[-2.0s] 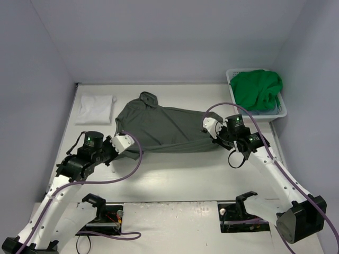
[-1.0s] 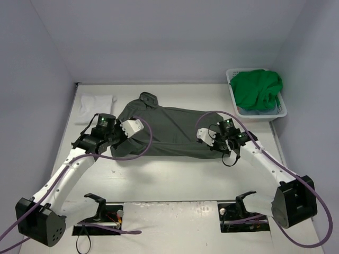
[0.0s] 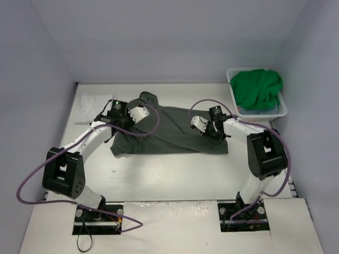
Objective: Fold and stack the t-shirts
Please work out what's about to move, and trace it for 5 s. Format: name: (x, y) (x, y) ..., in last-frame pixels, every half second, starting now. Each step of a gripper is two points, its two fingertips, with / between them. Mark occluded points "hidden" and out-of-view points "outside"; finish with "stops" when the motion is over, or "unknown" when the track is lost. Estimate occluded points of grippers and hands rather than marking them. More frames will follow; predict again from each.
dark gray t-shirt: (165, 130) (166, 127) (167, 124) (168, 121) (169, 124) (170, 127) stops
robot's left gripper: (125, 125)/(126, 126) (129, 122)/(130, 124) (132, 117)/(133, 118) (132, 114)/(135, 119) (130, 123)/(133, 127) (127, 130)/(132, 137) (127, 113)/(132, 120) (130, 101)/(136, 108) (129, 102)/(135, 108) (131, 103)/(137, 109) (137, 97)/(144, 102)
robot's right gripper: (214, 138)/(214, 137) (215, 133)/(216, 132) (215, 130)/(215, 129) (216, 128)/(218, 124) (219, 125)/(223, 117) (220, 129)/(226, 121) (223, 124)/(229, 115) (217, 105)/(224, 98) (210, 110)/(216, 104) (212, 108)/(213, 107) (212, 108)/(212, 108)

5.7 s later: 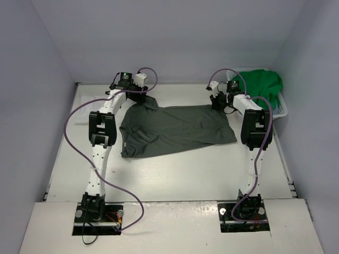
dark gray t-shirt: (171, 129) (170, 129) (170, 129) (170, 129) (170, 129) (171, 129) (172, 132) (173, 135) (175, 137) stops
robot's left gripper: (138, 98)/(145, 102) (142, 101)/(143, 101) (136, 98)/(137, 99) (138, 99)/(139, 99) (138, 98)/(139, 98) (138, 104)/(139, 105) (136, 107)/(137, 108) (136, 117)/(137, 118) (136, 124)/(137, 124) (135, 129)/(136, 129) (138, 140)/(139, 141)
robot's right gripper: (212, 109)/(212, 108) (212, 109)/(212, 109) (214, 113)/(214, 113) (214, 114)/(215, 113) (214, 108)/(214, 107) (209, 109)/(210, 108) (213, 110)/(214, 110) (214, 113)/(215, 112) (219, 118)/(220, 117) (222, 119)/(222, 118) (224, 129)/(225, 126)

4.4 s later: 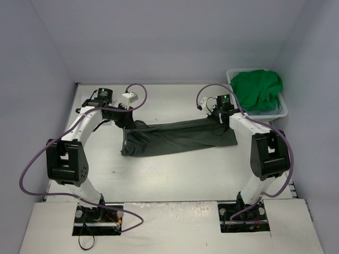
dark gray t-shirt: (176, 138) (177, 138) (177, 139) (177, 140) (177, 139) (177, 139) (176, 139) (175, 138) (175, 133) (174, 129) (167, 139)
robot's left gripper: (135, 127)/(136, 128) (138, 138)/(138, 139) (140, 147)/(140, 148) (141, 158)/(142, 159) (140, 157)/(142, 158) (140, 156)/(141, 157) (140, 156)/(141, 157) (138, 152)/(139, 153) (136, 135)/(138, 136) (142, 119)/(144, 120) (143, 114)/(148, 115)
robot's right gripper: (221, 118)/(222, 117) (223, 127)/(224, 124) (226, 132)/(227, 130) (231, 138)/(232, 136) (227, 113)/(227, 112) (216, 126)/(217, 125) (220, 127)/(220, 127) (222, 133)/(222, 132) (216, 142)/(217, 141) (202, 153)/(202, 152) (183, 175)/(183, 174)

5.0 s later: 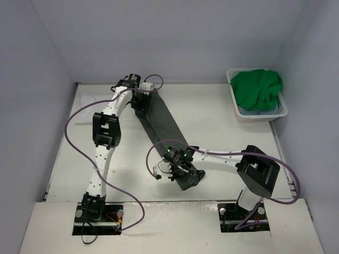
robot's left gripper: (143, 114)/(148, 115) (144, 113)/(150, 116) (141, 110)/(150, 115) (136, 105)/(146, 112) (134, 91)/(145, 98) (113, 90)/(126, 97) (98, 117)/(113, 125) (93, 131)/(108, 137) (90, 137)/(105, 142) stops
robot's right gripper: (183, 175)/(183, 174) (178, 184)/(177, 181) (177, 180)/(177, 177) (180, 168)/(180, 165) (181, 174)/(181, 172) (181, 181)/(181, 178) (180, 176)/(180, 169) (179, 165)/(179, 151) (191, 181)/(187, 162) (186, 186)/(182, 167) (182, 189)/(177, 173)

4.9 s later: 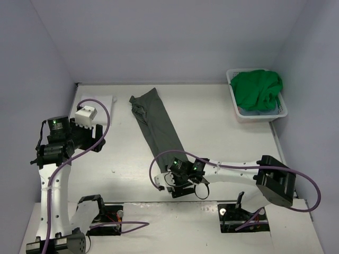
dark gray t-shirt: (162, 140) (162, 139) (162, 139) (162, 139) (158, 133) (158, 131) (158, 129) stops
robot's right gripper: (184, 189)/(179, 171) (175, 185)/(173, 174) (178, 184)/(177, 181) (179, 180)/(178, 178) (171, 159)/(171, 157) (163, 147)/(162, 145) (160, 134)/(160, 132) (160, 134)/(159, 131) (154, 126)/(153, 120) (165, 141)/(164, 123) (168, 147)/(172, 129)

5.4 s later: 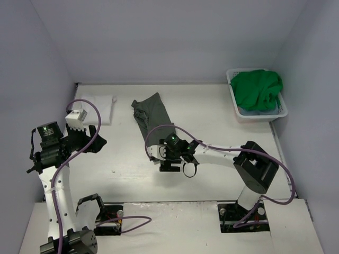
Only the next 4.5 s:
dark gray t-shirt: (157, 128) (156, 124) (154, 121) (157, 127) (160, 135) stops
robot's left gripper: (92, 139)/(105, 140) (91, 139)/(105, 141) (91, 140)/(105, 141) (92, 140)/(105, 141) (100, 135)/(112, 137) (98, 134)/(111, 137) (97, 137)/(110, 140) stops
robot's right gripper: (170, 166)/(170, 148) (167, 163)/(166, 145) (158, 150)/(157, 146) (170, 160)/(169, 157) (172, 166)/(170, 159) (173, 154)/(175, 134) (170, 167)/(172, 147) (179, 178)/(178, 158) (172, 173)/(171, 154) (165, 165)/(165, 159)

